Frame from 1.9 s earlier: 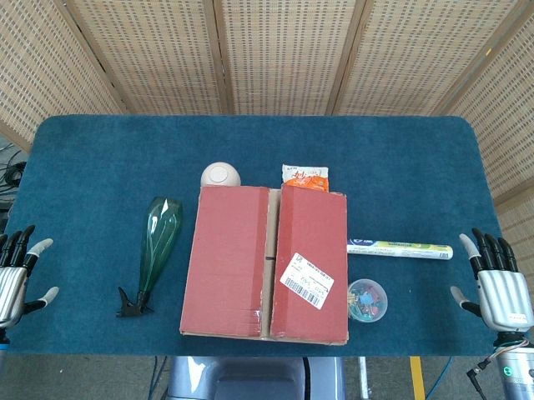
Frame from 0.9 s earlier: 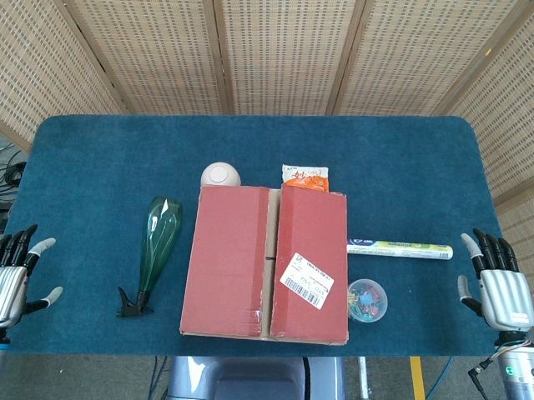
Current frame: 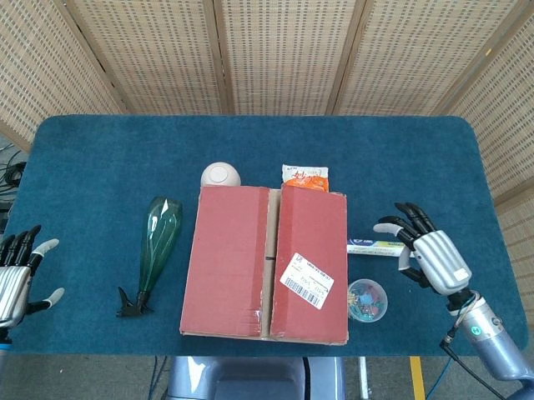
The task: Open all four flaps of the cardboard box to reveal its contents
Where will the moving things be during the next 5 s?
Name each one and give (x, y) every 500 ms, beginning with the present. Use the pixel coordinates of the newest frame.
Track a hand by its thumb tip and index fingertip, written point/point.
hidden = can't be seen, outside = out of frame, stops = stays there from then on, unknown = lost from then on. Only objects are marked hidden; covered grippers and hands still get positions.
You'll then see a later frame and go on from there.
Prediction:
red cardboard box: (266, 264) (266, 264) (266, 264) (266, 264) (266, 264) (266, 264) (266, 264) (266, 264) (266, 264) (269, 264) (285, 264)
right robot hand: (406, 248)/(375, 227) (350, 249)/(315, 240) (310, 257)/(276, 253) (291, 262)/(259, 260) (289, 262)/(259, 260) (294, 258)/(265, 258) (303, 250)/(274, 246) (319, 236)/(290, 230) (338, 224)/(309, 216) (360, 210)/(330, 202) (388, 198)/(358, 188)

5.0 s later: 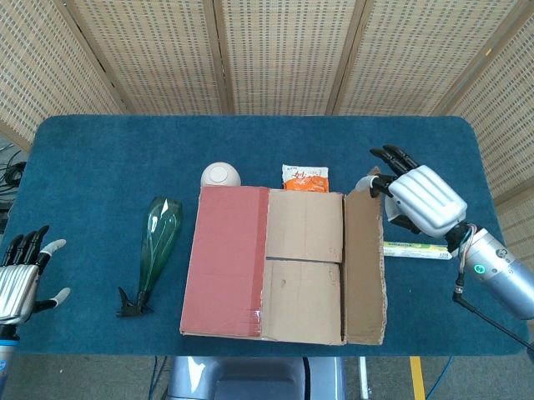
left robot hand: (68, 290)/(64, 242) (81, 285)/(84, 236) (105, 277)/(118, 229) (153, 274)/(177, 226) (213, 286)/(237, 240) (264, 295)/(280, 256) (277, 299)/(284, 266) (277, 297)/(274, 268) (272, 290)/(263, 263) (268, 280)/(255, 254) (256, 272)/(241, 244)
right robot hand: (388, 198)/(358, 188) (408, 197)/(379, 185) (426, 202)/(400, 179) (443, 220)/(422, 180) (458, 234)/(443, 192) (464, 238)/(451, 198) (471, 240)/(458, 199) (476, 241)/(462, 198) (476, 239)/(462, 197) (474, 238)/(461, 197) (471, 237)/(458, 195)

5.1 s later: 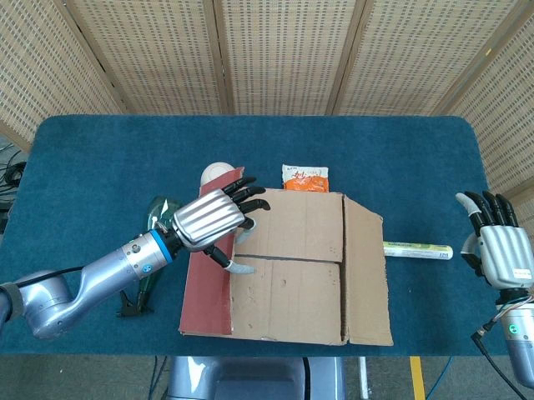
red cardboard box: (286, 263) (285, 263) (275, 262) (249, 260) (261, 266) stops
left robot hand: (253, 270)/(238, 242) (228, 270)/(213, 242) (192, 262)/(173, 233) (148, 261)/(128, 236) (137, 265)/(126, 238) (176, 262)/(183, 202) (205, 262)/(218, 200) (219, 258)/(241, 200) (228, 256)/(252, 200) (227, 242)/(250, 183) (223, 207)/(243, 147)
right robot hand: (471, 237)/(457, 195) (465, 236)/(451, 195) (457, 234)/(442, 193) (450, 234)/(434, 194) (451, 238)/(437, 197) (449, 240)/(437, 200) (447, 242)/(436, 203) (450, 242)/(439, 203) (456, 242)/(446, 202) stops

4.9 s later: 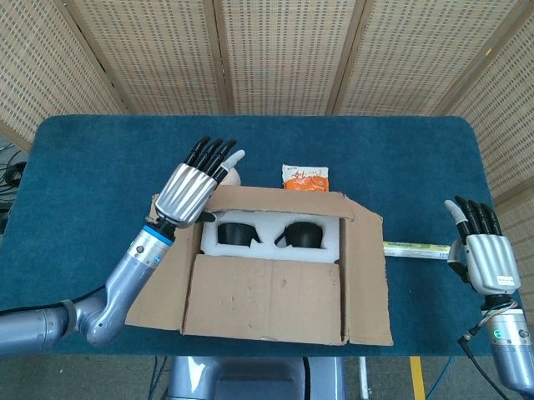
red cardboard box: (261, 266) (263, 252) (263, 254) stops
left robot hand: (222, 214)/(243, 152) (226, 179)/(242, 123) (223, 164)/(235, 110) (229, 183)/(229, 144) (230, 226)/(218, 206) (226, 256)/(215, 237) (229, 269)/(220, 250) (231, 275)/(220, 254) (230, 274)/(221, 257) (231, 276)/(224, 264) (227, 273)/(230, 280)
right robot hand: (456, 242)/(446, 202) (459, 242)/(449, 202) (461, 242)/(451, 202) (459, 244)/(450, 202) (459, 246)/(449, 205) (463, 248)/(455, 206) (464, 247)/(456, 206) (468, 246)/(460, 204) (467, 244)/(459, 202) (464, 243)/(456, 202) (461, 242)/(454, 201)

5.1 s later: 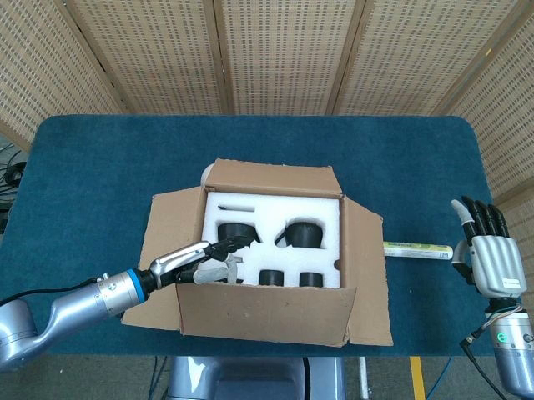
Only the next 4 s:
red cardboard box: (263, 256) (263, 259) (262, 274) (262, 280) stops
left robot hand: (226, 273)/(231, 283) (195, 312)/(208, 336) (187, 337)/(200, 362) (184, 350)/(196, 375) (180, 321)/(194, 327) (164, 283)/(169, 260) (127, 265)/(122, 236) (98, 268)/(86, 235) (86, 277)/(72, 244)
right robot hand: (461, 242)/(453, 201) (460, 242)/(451, 201) (459, 242)/(451, 201) (461, 243)/(454, 202) (461, 244)/(453, 203) (461, 243)/(451, 203) (457, 246)/(448, 207) (455, 251)/(445, 212) (453, 254)/(444, 214)

